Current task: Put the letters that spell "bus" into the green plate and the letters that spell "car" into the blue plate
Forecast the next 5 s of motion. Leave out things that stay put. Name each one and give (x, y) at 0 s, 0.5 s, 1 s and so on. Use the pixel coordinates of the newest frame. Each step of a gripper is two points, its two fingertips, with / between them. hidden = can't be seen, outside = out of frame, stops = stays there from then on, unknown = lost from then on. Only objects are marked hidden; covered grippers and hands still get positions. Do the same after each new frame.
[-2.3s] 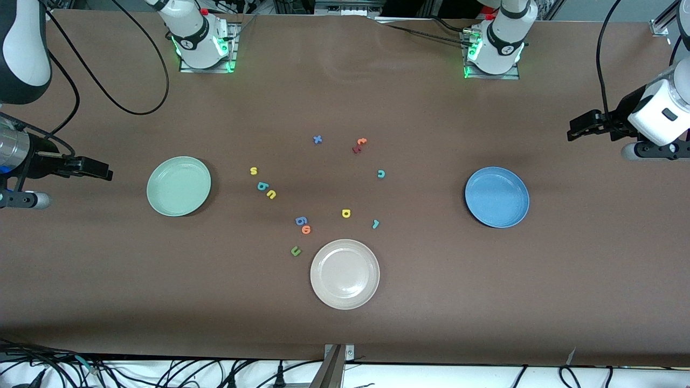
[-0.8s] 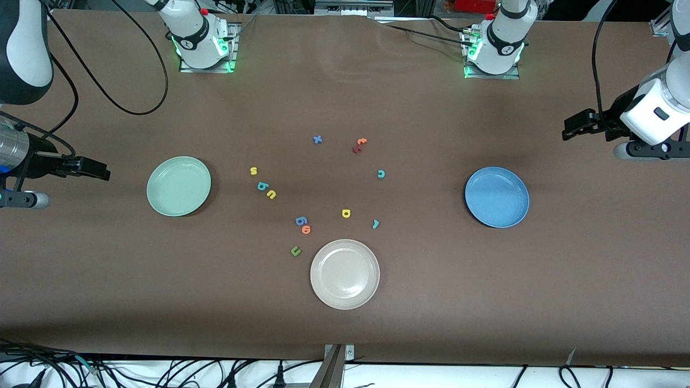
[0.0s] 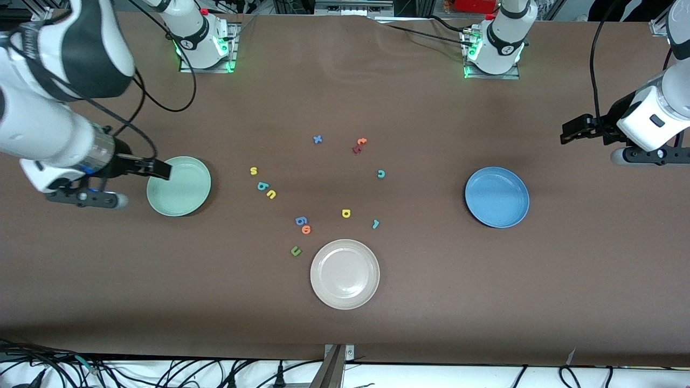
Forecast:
robot's left gripper: (562, 140)/(602, 141) (560, 145)/(599, 145) (559, 145)/(599, 146) (555, 145)/(594, 146) (553, 145)/(592, 146) (546, 145)/(585, 146) (536, 147)/(575, 147) (468, 166)/(504, 170) (438, 188)/(472, 193) (395, 203)/(427, 207) (379, 199)/(409, 203)
robot's right gripper: (128, 171)/(166, 176) (198, 178)/(233, 181) (228, 168)/(258, 169) (236, 167)/(263, 168) (242, 171)/(263, 172) (248, 171)/(261, 172) (251, 172)/(258, 172) (250, 172)/(256, 172) (215, 174)/(222, 174) (163, 183)/(170, 183) (159, 189)/(165, 189)

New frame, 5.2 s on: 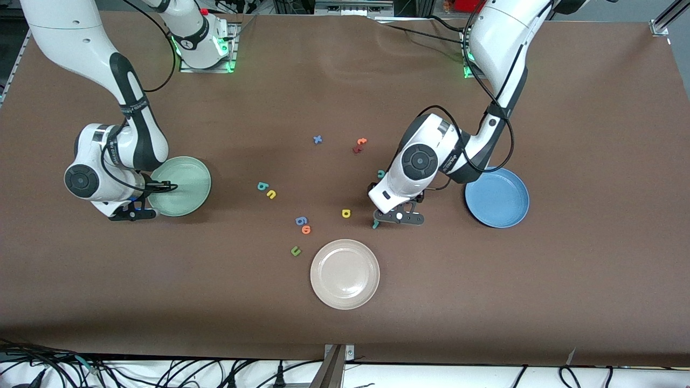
robot's left gripper: (376, 196)/(405, 200) (370, 189)/(398, 192) (370, 184)/(397, 188) (367, 178)/(394, 181) (366, 176)/(393, 179) (367, 175)/(391, 178) (368, 174)/(387, 177) (370, 174)/(385, 176) stops
robot's right gripper: (159, 188)/(165, 188) (148, 191)/(172, 189) (168, 188)/(197, 190) (218, 179)/(246, 187) (245, 180)/(269, 189) (245, 178)/(270, 187) (245, 177)/(269, 186) (245, 176)/(269, 185) (252, 181)/(267, 186) stops

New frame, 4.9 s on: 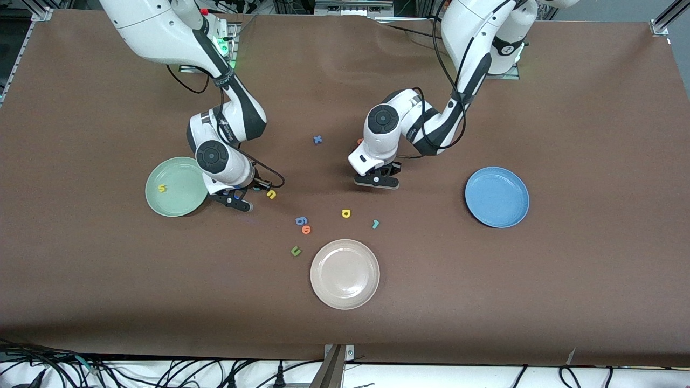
robot's left gripper: (373, 174)/(380, 175) (386, 175)/(393, 175) (431, 177)/(439, 178) (475, 184)/(483, 187) (492, 200)/(499, 203) (494, 207)/(507, 213) (472, 204)/(500, 217) (407, 205)/(437, 210) (346, 207)/(376, 208) (335, 214)/(364, 214) (332, 213)/(360, 214)
robot's right gripper: (255, 182)/(263, 185) (240, 183)/(248, 186) (183, 180)/(193, 182) (171, 182)/(180, 182) (161, 183)/(186, 185) (192, 179)/(220, 186) (233, 185)/(258, 197) (255, 186)/(277, 199) (260, 189)/(277, 200) (260, 188)/(277, 200) (267, 194)/(273, 198)

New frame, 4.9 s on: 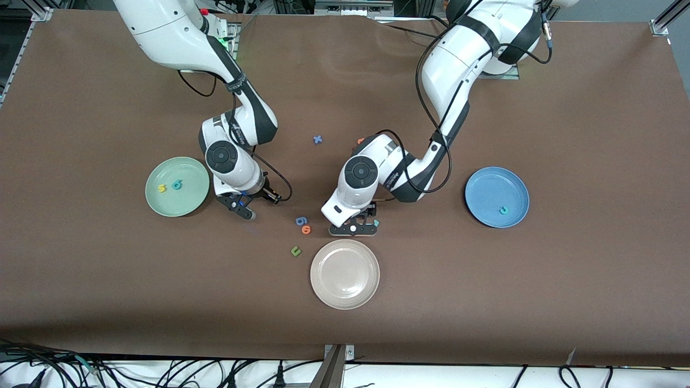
robot's left gripper: (333, 214)/(361, 215) (333, 211)/(359, 212) (336, 210)/(357, 211) (337, 209)/(353, 210) (341, 210)/(351, 211) (342, 210)/(350, 211) (343, 207)/(351, 208) (355, 206)/(363, 206) (393, 208)/(402, 209) (439, 203)/(448, 206) (484, 211)/(493, 215)
robot's right gripper: (265, 192)/(275, 199) (267, 194)/(273, 198) (248, 191)/(255, 195) (188, 188)/(196, 191) (188, 185)/(196, 186) (183, 184)/(202, 187) (151, 182)/(180, 189) (101, 171)/(135, 180) (77, 162)/(114, 171) (75, 163)/(113, 170) (70, 165)/(109, 169)

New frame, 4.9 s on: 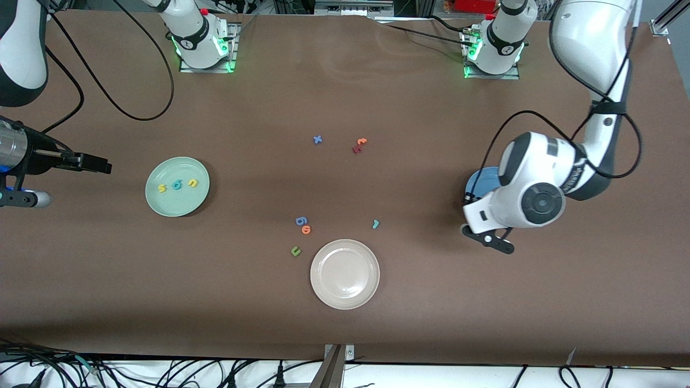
robot's left gripper: (472, 206)/(480, 210) (493, 217)/(501, 221) (492, 207)/(500, 210) (486, 204)/(511, 216) (427, 212)/(457, 221) (379, 213)/(408, 220) (363, 221)/(392, 227) (363, 221)/(388, 225) (366, 223)/(384, 226) (368, 224)/(378, 225) (370, 224)/(377, 225)

